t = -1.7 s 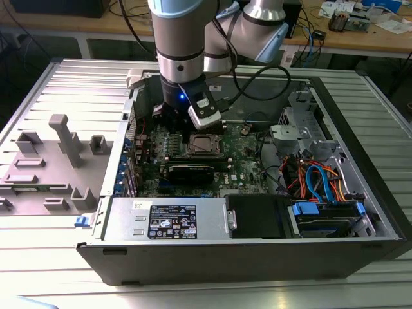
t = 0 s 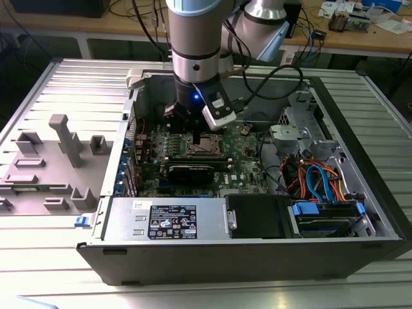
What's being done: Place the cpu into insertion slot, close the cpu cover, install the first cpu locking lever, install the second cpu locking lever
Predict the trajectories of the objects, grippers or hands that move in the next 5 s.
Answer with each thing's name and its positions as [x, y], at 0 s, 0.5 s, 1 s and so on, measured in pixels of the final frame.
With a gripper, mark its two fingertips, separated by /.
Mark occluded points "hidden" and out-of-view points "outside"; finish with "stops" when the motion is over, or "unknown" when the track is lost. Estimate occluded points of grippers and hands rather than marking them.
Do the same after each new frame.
gripper: [197, 142]/[197, 142] [191, 149]/[191, 149] [188, 153]/[188, 153] [188, 154]/[187, 154] [187, 156]/[187, 156] [187, 155]/[187, 155] [186, 155]/[186, 155] [186, 155]/[185, 155] [186, 155]/[185, 155] [186, 152]/[185, 152] [186, 146]/[186, 146]

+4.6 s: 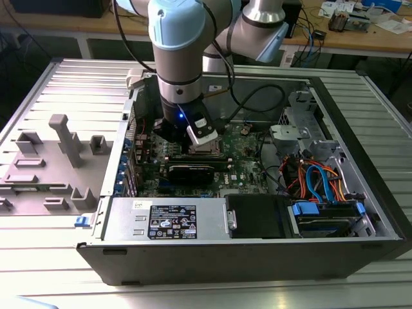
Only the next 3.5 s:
gripper: [186, 151]/[185, 151] [186, 145]/[186, 145] [186, 145]/[186, 145] [196, 145]/[196, 145] [206, 145]/[205, 145] [208, 143]/[207, 143] [206, 139]/[206, 139] [205, 139]/[205, 139]

